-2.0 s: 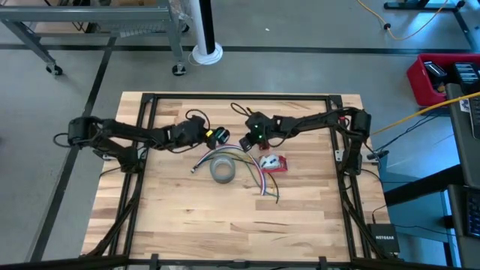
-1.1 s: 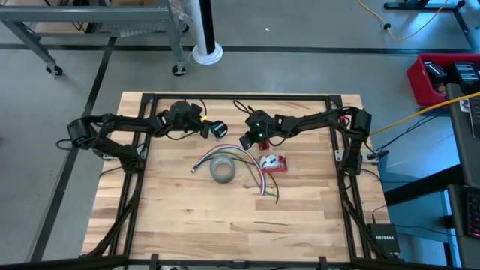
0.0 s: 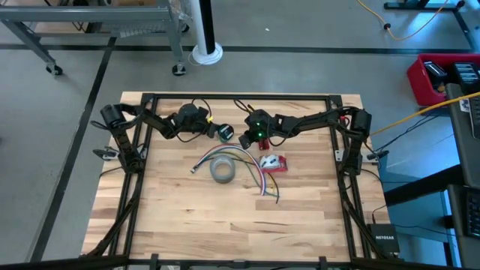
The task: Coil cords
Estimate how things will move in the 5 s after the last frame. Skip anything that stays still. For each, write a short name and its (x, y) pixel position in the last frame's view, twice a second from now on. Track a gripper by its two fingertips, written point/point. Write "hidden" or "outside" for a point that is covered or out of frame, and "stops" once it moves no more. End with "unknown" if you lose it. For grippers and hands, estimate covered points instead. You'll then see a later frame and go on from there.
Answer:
robot's left gripper: (223, 128)/(223, 128) (220, 130)/(221, 131) (214, 126)/(217, 128) (205, 123)/(207, 125) (186, 119)/(188, 122) (181, 127)/(182, 130) (186, 139)/(186, 142) (187, 145)/(187, 149) stops
robot's right gripper: (240, 138)/(240, 138) (240, 138)/(240, 138) (240, 139)/(240, 138) (240, 138)/(240, 138) (245, 125)/(245, 125) (271, 117)/(271, 117) (281, 123)/(281, 123) (284, 130)/(284, 130) (285, 136)/(285, 136) (285, 137)/(285, 137) (286, 140)/(286, 140)

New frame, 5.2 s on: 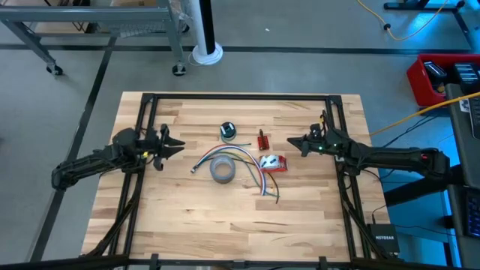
robot's right gripper: (287, 140)/(287, 140) (294, 137)/(294, 137) stops

